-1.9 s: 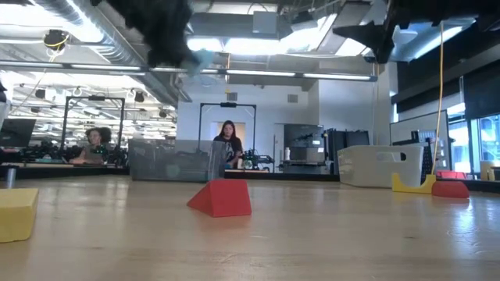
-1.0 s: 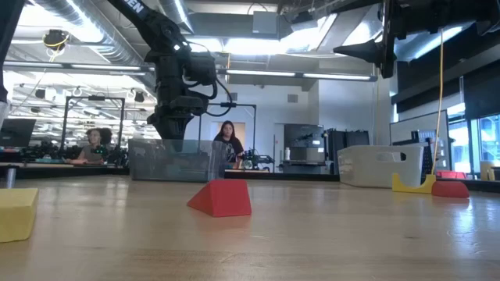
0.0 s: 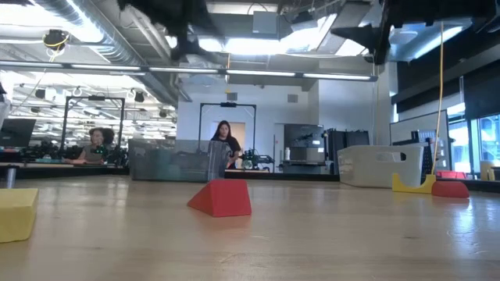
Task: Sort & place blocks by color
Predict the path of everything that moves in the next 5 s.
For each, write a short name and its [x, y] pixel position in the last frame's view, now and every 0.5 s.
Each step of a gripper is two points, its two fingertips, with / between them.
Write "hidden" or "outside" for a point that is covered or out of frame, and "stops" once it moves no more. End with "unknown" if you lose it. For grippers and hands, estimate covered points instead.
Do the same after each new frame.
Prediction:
yellow arch block: [414, 184] [414, 184] [414, 184] [414, 184] [415, 184] [417, 184] [415, 175] [370, 64] [348, 2] [357, 43] [377, 126]
robot's left gripper: [218, 54]/[224, 35] [197, 14]/outside [196, 15]/outside stops
robot's right gripper: outside/[330, 30] outside/[330, 25] [336, 30]/[347, 63] [419, 146]/[462, 151] [421, 177]/[457, 185] [420, 185]/[448, 191] [428, 184]/[432, 185] [348, 54]/[348, 57] outside/[342, 2] [344, 39]/[345, 41] [380, 125]/[381, 125]

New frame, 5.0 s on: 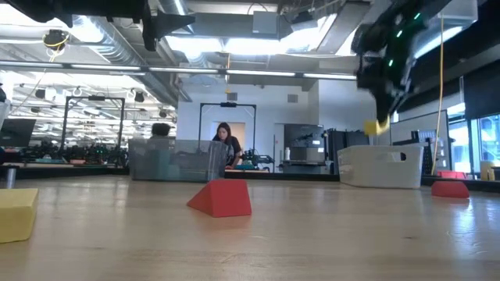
robot's right gripper: [380, 125]/[381, 125] [368, 166]/[368, 165] [371, 170]/[371, 169] [359, 143]/[365, 142] [346, 36]/[347, 66] outside/[343, 19] outside/[343, 19] outside/[356, 31] outside outside outside

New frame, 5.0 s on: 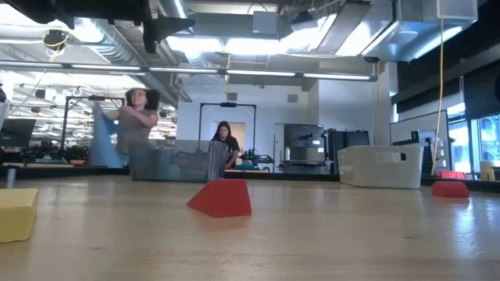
small yellow block: hidden hidden hidden hidden hidden [306, 9] [321, 57] [381, 143] hidden hidden hidden
robot's right gripper: outside outside outside outside outside outside/[306, 5] [316, 62]/[321, 70] [376, 150]/[383, 150] [381, 166]/[389, 166] [376, 160]/[391, 162] [349, 67]/[355, 84]

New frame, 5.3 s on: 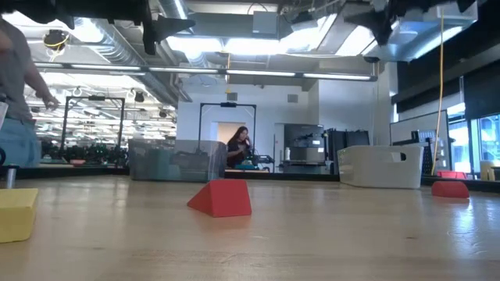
long flat yellow block: [12, 215] [12, 215] [12, 215] [12, 215] [12, 215] [12, 215] [12, 215] [12, 215] [12, 215] [12, 215] [37, 212]
robot's left gripper: [195, 22]/outside [195, 22]/outside [195, 22]/outside [195, 22]/outside [199, 45]/[198, 18] [143, 37]/outside [95, 90]/outside [57, 171]/outside [64, 201]/outside [54, 213]/outside [54, 213]/outside

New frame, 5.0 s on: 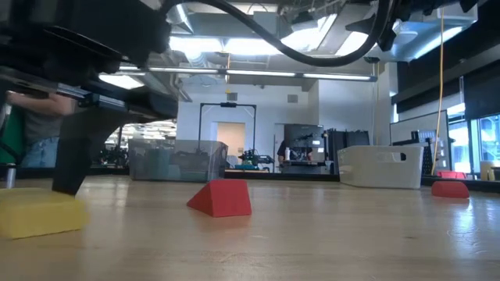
long flat yellow block: [37, 212] [130, 130] [162, 90] [194, 51] [226, 12] [224, 10] [223, 6] [230, 6] [244, 10] [258, 14] [263, 16]
robot's left gripper: [54, 213]/outside [133, 141]/[109, 133] [214, 38]/[210, 29] [227, 21]/[228, 9] [227, 21]/[229, 9] [225, 17]/[224, 5] [227, 5]/outside [229, 5]/outside [245, 20]/[245, 8] [264, 27]/[266, 15] [265, 27]/[266, 15]
robot's right gripper: [350, 2]/[346, 28] [352, 7]/[348, 33] [352, 7]/[348, 33] [352, 7]/[348, 33] [352, 2]/[347, 28] outside/[343, 20] [338, 10]/[334, 36] [336, 9]/[333, 35] outside/[298, 17] outside/[271, 24] outside/[261, 23]

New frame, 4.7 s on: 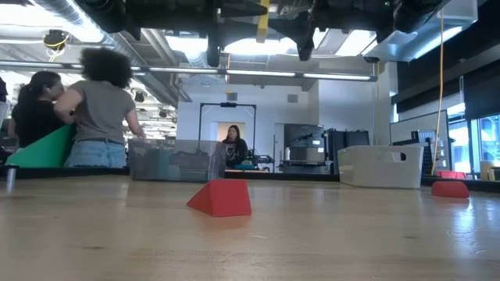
long flat yellow block: [263, 16] [263, 16] [263, 14] [273, 12] [325, 19] [337, 61] hidden hidden hidden hidden hidden
robot's left gripper: [265, 27]/[266, 15] [265, 27]/[266, 14] [265, 26]/[266, 13] [258, 34]/[259, 11] [209, 21]/outside [195, 15]/outside stops
robot's right gripper: outside/[264, 21] outside/[261, 17] outside/[261, 11] outside/[271, 10] [324, 4]/[322, 17] [328, 36]/[331, 46] [359, 138]/[366, 140] [343, 147]/[351, 150] [345, 153]/[356, 156] [347, 138]/[357, 142] [334, 30]/[332, 46]

